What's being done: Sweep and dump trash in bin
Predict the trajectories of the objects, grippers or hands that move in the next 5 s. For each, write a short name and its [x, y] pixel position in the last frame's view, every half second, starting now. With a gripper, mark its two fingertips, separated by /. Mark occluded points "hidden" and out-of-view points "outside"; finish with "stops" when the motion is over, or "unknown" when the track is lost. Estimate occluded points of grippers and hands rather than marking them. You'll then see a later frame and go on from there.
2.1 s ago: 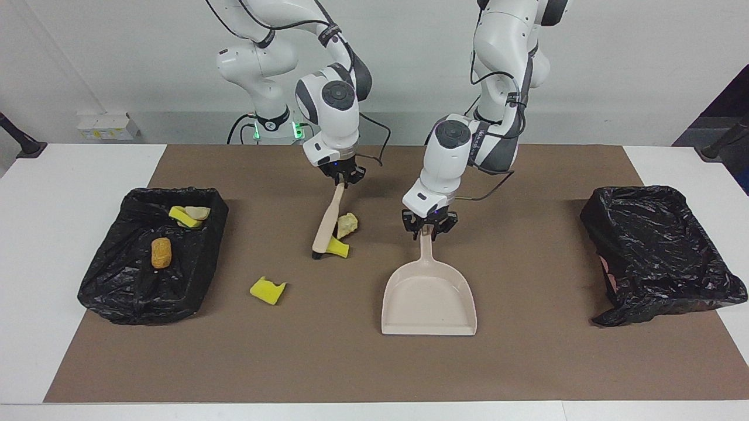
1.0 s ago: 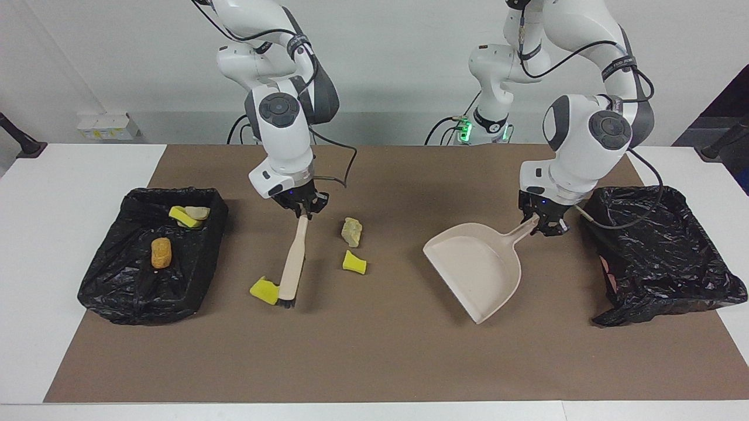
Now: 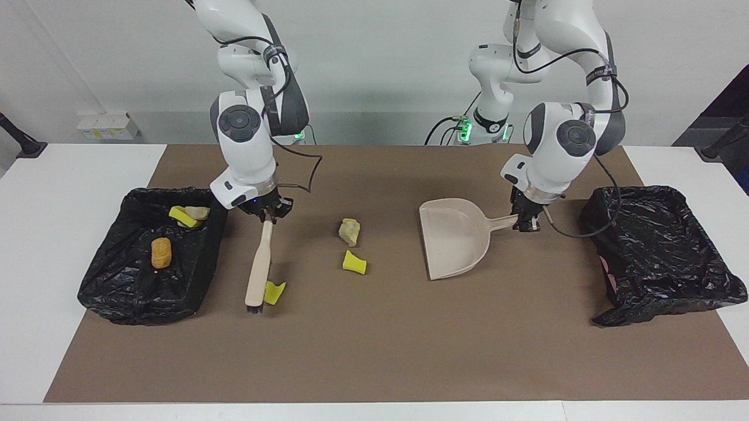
beige hand brush: [260, 268] [253, 267] [256, 266] [293, 256] [363, 232] [390, 214] [379, 201] [354, 195] [350, 202] [374, 212] [394, 219]
beige dustpan: [458, 236] [441, 240] [439, 240] stops
larger yellow sponge piece: [268, 291] [269, 291] [272, 291] [307, 281] [381, 255] [408, 243] [404, 244] [404, 244] [404, 244] [404, 244] [419, 245]
smaller yellow sponge piece: [355, 263] [355, 263] [355, 263] [368, 258] [404, 243] [429, 228] [431, 227] [431, 227] [431, 227] [431, 227] [437, 225]
pale tan crumpled scrap: [349, 232] [349, 232] [349, 232] [350, 231] [357, 227] [365, 221] [365, 221] [365, 221] [373, 222] [395, 224] [412, 224]
robot's right gripper: [262, 221]/[271, 222] [257, 221]/[266, 222] [254, 221]/[263, 222] [286, 216]/[295, 217] [350, 193]/[358, 192] [377, 180]/[386, 178] [363, 158]/[372, 156] [338, 154]/[346, 155] [359, 172]/[367, 173] [388, 181]/[396, 181] [399, 179]/[407, 178]

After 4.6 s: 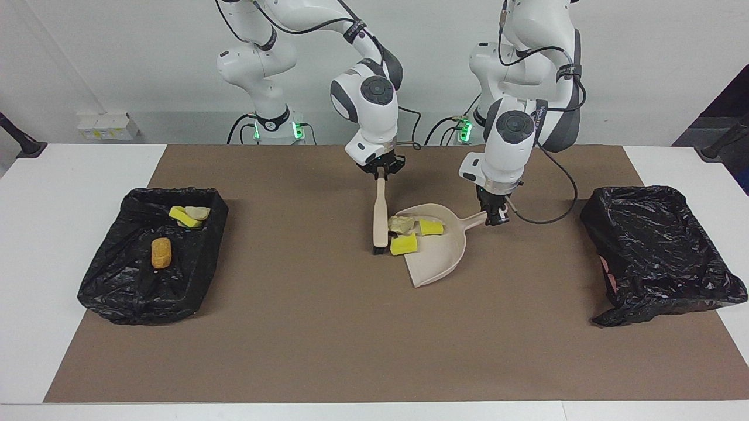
beige hand brush: [380, 214] [399, 221] [373, 236] [352, 237] [364, 225] [379, 210] [377, 214] [381, 215] [400, 215] [423, 212] [428, 202]
beige dustpan: [434, 242] [434, 242] [434, 242] [443, 247] [474, 244] [507, 240] [612, 219] [669, 220] [696, 227] [715, 218] [730, 200]
larger yellow sponge piece: [404, 244] [424, 246] [425, 246] [434, 251] [466, 248] [499, 243] [604, 223] [658, 224] [670, 239] [670, 247] [678, 248]
smaller yellow sponge piece: [431, 227] [439, 225] [439, 225] [447, 232] [478, 228] [510, 222] [615, 203] [669, 203] [680, 212] [673, 214] [671, 212]
pale tan crumpled scrap: [401, 225] [416, 223] [417, 223] [425, 230] [454, 225] [485, 219] [587, 199] [636, 200] [635, 211] [616, 214] [616, 214]
robot's left gripper: [485, 216]/[490, 224] [485, 216]/[490, 224] [486, 218]/[491, 226] [496, 227]/[501, 236] [528, 225]/[534, 234] [593, 212]/[600, 222] [665, 197]/[673, 207] [740, 185]/outside outside outside outside
robot's right gripper: [395, 180]/[404, 180] [393, 180]/[402, 180] [356, 197]/[365, 197] [343, 197]/[352, 196] [353, 188]/[362, 188] [374, 174]/[382, 173] [373, 176]/[382, 176] [372, 177]/[381, 177] [394, 178]/[402, 178] [413, 182]/[421, 181] [423, 170]/[431, 170]

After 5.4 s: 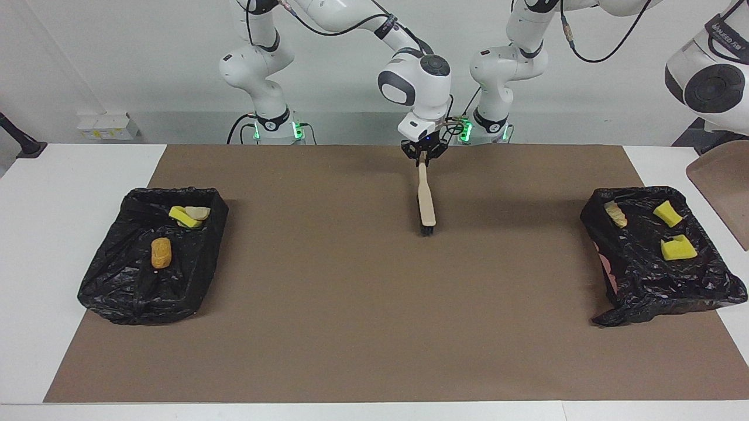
beige hand brush: [426, 198] [425, 190] [423, 181] [419, 174] stops
beige dustpan: [736, 191] [726, 191] [687, 201] [629, 234] [586, 274] [531, 295] [456, 306] [436, 301] stops
robot's left gripper: outside outside [724, 164]/[735, 174] [661, 188]/[675, 195] [599, 210]/[612, 215] [540, 236]/[553, 239] [454, 247]/[465, 249] [430, 245]/[445, 246] [466, 247]/[500, 246] [555, 225]/[592, 224] [574, 172]/[616, 174]
robot's right gripper: [419, 166]/[427, 166] [418, 155]/[425, 154] [414, 145]/[421, 145] [412, 145]/[421, 145] [405, 143]/[432, 144] [380, 176]/[410, 180] [341, 191]/[372, 200] [279, 192]/[312, 201] [232, 153]/[268, 164] [203, 130]/[243, 140] [198, 133]/[239, 141]

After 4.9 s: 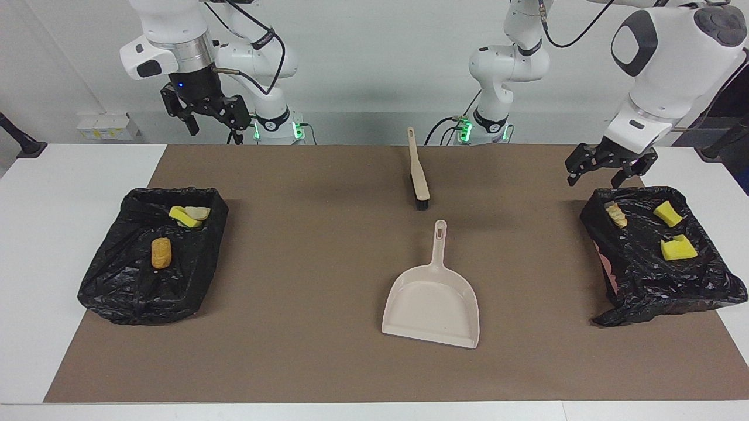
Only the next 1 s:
robot's left gripper: [574, 187]/[614, 188] [574, 161]/[615, 163] [576, 157]/[618, 159]

